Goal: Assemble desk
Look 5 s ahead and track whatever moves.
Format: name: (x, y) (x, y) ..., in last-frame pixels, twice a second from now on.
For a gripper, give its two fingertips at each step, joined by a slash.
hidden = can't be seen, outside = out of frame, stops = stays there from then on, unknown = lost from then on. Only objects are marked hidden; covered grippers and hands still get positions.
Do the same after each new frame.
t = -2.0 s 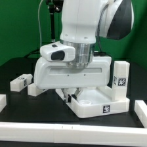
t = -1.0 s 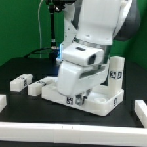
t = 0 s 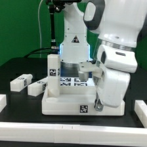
white desk top: (83, 100) (90, 107) (97, 112) (100, 113) stops
white desk leg: (54, 75) (59, 80) (65, 83) (67, 84) stops
gripper: (98, 109)/(98, 108) (103, 117)/(102, 116) (116, 126)/(116, 125) (117, 125)/(116, 120) (116, 111)/(113, 98) (86, 84)/(87, 75) (82, 84)/(89, 76) (59, 82)/(78, 78) (52, 80)/(78, 80) (9, 75)/(39, 75) (2, 77)/(32, 77)

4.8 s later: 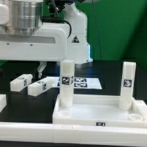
white desk leg: (41, 86) (41, 86) (41, 86) (41, 86) (41, 86) (41, 86) (41, 86) (41, 86) (41, 86) (41, 86) (39, 78)
gripper: (3, 77)/(33, 77) outside/(18, 77) outside/(16, 78) (6, 79)/(25, 81) (10, 79)/(30, 81) (16, 79)/(34, 80) (20, 83)/(38, 85) (22, 87)/(41, 89) (24, 89)/(40, 91) (30, 90)/(38, 91) (26, 83)/(34, 84)

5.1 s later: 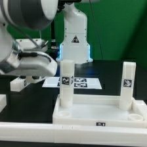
white desk leg: (38, 75) (34, 81) (34, 65) (29, 71) (24, 71) (62, 68) (78, 68) (96, 68) (114, 68) (128, 72) (135, 80)
gripper: (25, 78)/(34, 79) (23, 79)/(32, 79) (20, 59)/(31, 58) (16, 58)/(27, 58) (17, 47)/(30, 48) (52, 44)/(65, 44) (61, 44)/(75, 44) (93, 43)/(107, 43) (116, 41)/(130, 41) (127, 45)/(141, 46) (128, 50)/(142, 51)

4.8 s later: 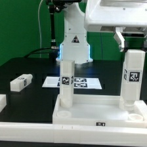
white desk leg: (133, 78) (138, 83) (138, 88) (139, 89) (139, 92) (139, 94) stops
gripper: (128, 50)/(142, 51) (135, 55)/outside (134, 61)/outside (135, 61)/outside (136, 65)/outside (135, 68)/outside (128, 68)/outside (125, 59)/outside (126, 61)/outside (127, 65)/outside (125, 74)/outside

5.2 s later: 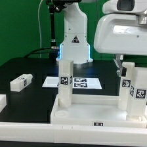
white desk leg: (139, 95) (137, 95) (137, 95) (137, 95) (136, 95) (136, 95) (137, 95) (137, 95) (137, 95) (135, 95) (134, 95)
gripper: (125, 76)/outside (133, 77)/outside (133, 77)/(146, 78) (131, 77)/(145, 78) (131, 76)/(143, 79) (129, 76)/(146, 80) (123, 76)/outside (125, 77)/outside (124, 78)/outside (132, 78)/(145, 79) (130, 78)/(144, 79)

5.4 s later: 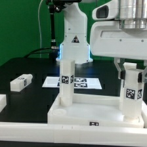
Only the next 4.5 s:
gripper: (126, 79)/(140, 81) (127, 79)/(136, 82) (127, 79)/(136, 83) (124, 77)/outside (122, 78)/outside (122, 79)/outside (121, 79)/outside (129, 79)/(142, 80) (129, 79)/(143, 80) (129, 79)/(143, 82)

